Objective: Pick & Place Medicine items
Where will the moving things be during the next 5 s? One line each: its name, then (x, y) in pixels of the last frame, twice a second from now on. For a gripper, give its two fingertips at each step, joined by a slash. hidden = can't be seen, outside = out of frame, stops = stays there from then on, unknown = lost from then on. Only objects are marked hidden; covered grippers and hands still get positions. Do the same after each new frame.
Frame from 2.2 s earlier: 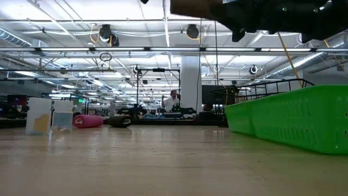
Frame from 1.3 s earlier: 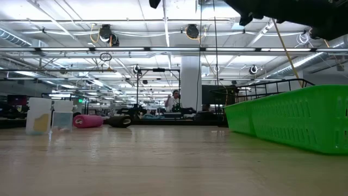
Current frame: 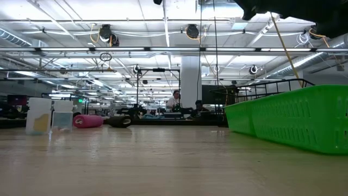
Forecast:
brown bandage roll: hidden hidden (184, 6) (183, 23) (182, 40) (189, 40) (195, 40) (231, 57) (263, 87) (268, 91) hidden
robot's left gripper: outside outside (172, 5)/(171, 2) (170, 34)/(170, 32) (171, 38)/(171, 36) (169, 41)/(169, 39) (160, 31)/(158, 18) (143, 22)/(145, 9) (144, 33)/(149, 22) (144, 35)/(149, 25) (143, 36)/(148, 26)
robot's right gripper: outside outside (214, 9)/(214, 14) (188, 10)/(191, 16) (173, 36)/(175, 42) (182, 55)/(183, 57) (197, 53)/(197, 53) (233, 65)/(235, 65) (265, 99)/(268, 99) (259, 106)/(269, 106) (243, 104)/(255, 106)

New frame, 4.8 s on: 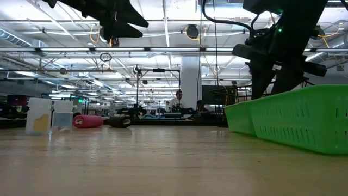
pink bandage roll: (88, 121) (88, 121) (88, 121) (86, 121) (85, 121) (86, 121) (113, 82) (140, 23) (150, 27) (146, 19) (144, 14)
robot's left gripper: (144, 35)/(148, 25) (132, 56)/(138, 51) (97, 92)/(108, 90) (78, 121)/(93, 118) (72, 128)/(87, 127) (77, 127)/(83, 127) (110, 86)/(114, 83) (136, 32)/(134, 24) (141, 36)/(139, 27) (134, 25)/(131, 14) (131, 23)/(128, 11)
robot's right gripper: (252, 106)/(266, 107) (226, 94)/(234, 97) (202, 26)/(205, 28) (202, 30)/(205, 30) (202, 35)/(205, 35) (202, 44)/(206, 43) (202, 44)/(206, 44) (202, 42)/(206, 45) (177, 22)/(176, 27) (172, 24)/(172, 28) (172, 14)/(170, 21)

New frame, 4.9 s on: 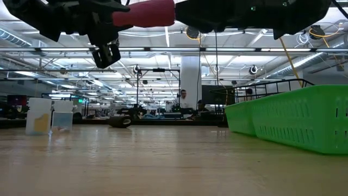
pink bandage roll: (144, 14) (144, 14) (140, 46) (167, 46) (184, 46) (184, 46) (182, 41) (229, 37) (251, 75) (256, 98) (246, 100)
robot's left gripper: (131, 23)/(128, 11) (132, 24)/(129, 12) (125, 55)/(124, 45) (153, 49)/(153, 44) (170, 54)/(170, 49) (169, 54)/(169, 49) (168, 43)/(167, 36) (176, 9)/outside (164, 3)/outside (162, 11)/outside (162, 12)/(161, 1)
robot's right gripper: (173, 17)/(171, 22) (171, 10)/(168, 17) (164, 15)/(164, 24) (168, 14)/(167, 24) (184, 46)/(182, 53) (184, 57)/(182, 62) (193, 62)/(193, 64) (224, 57)/(225, 59) (244, 86)/(248, 87) (243, 107)/(251, 110) (234, 106)/(243, 109)

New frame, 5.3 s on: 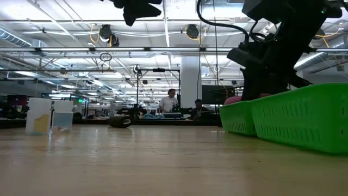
pink bandage roll: (249, 104) (258, 91) hidden hidden hidden hidden hidden hidden hidden hidden hidden
robot's left gripper: (161, 14)/(161, 3) (161, 16)/(160, 4) (161, 15)/(160, 4) (160, 17)/(160, 6) outside (131, 38)/(136, 31) (119, 91)/(127, 87) (119, 118)/(127, 115) (129, 107)/(135, 97) (112, 101)/(112, 92) (108, 112)/(110, 109)
robot's right gripper: (243, 114)/(251, 115) (249, 99)/(257, 101) (258, 105)/(267, 106) (250, 100)/(264, 102) (242, 55)/(249, 60) (239, 17)/(241, 17) (235, 23)/(236, 28) (231, 29)/(232, 33) (235, 30)/(233, 37) (235, 32)/(232, 40) (235, 29)/(232, 36)

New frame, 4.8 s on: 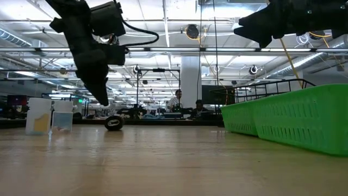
black bandage roll: (114, 123) (113, 123) (127, 122) (126, 122) (125, 122) (126, 122) (129, 122) (133, 122) (136, 122) (133, 122) (133, 122)
robot's left gripper: (109, 107)/(109, 105) (106, 126)/(109, 125) (141, 107)/(144, 105) (109, 114)/(115, 115) (114, 117)/(122, 117) (111, 130)/(119, 131) (118, 129)/(130, 127) (118, 130)/(134, 125) (130, 124)/(147, 118) (94, 129)/(111, 129) (113, 101)/(129, 96)

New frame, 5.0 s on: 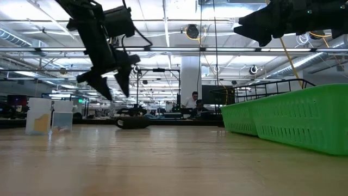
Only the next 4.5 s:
black bandage roll: (133, 122) (132, 122) (137, 122) (149, 113) (162, 104) (174, 94) (177, 82) (180, 75) (182, 73) (180, 59)
robot's left gripper: (113, 101)/(129, 96) (124, 118)/(139, 117) (120, 127)/(135, 128) (125, 125)/(139, 125) (129, 126)/(137, 126) (162, 101)/(165, 99) (166, 87)/(166, 90) (168, 77)/(167, 82) (170, 75)/(169, 80) (165, 60)/(167, 65)
robot's right gripper: (235, 30)/(232, 37) (235, 30)/(232, 37) (235, 31)/(232, 38) (235, 31)/(232, 38) (235, 31)/(232, 37) (223, 37)/(222, 43) (195, 51)/(198, 61) (177, 50)/(177, 64) (172, 75)/(173, 84) (174, 74)/(174, 76)

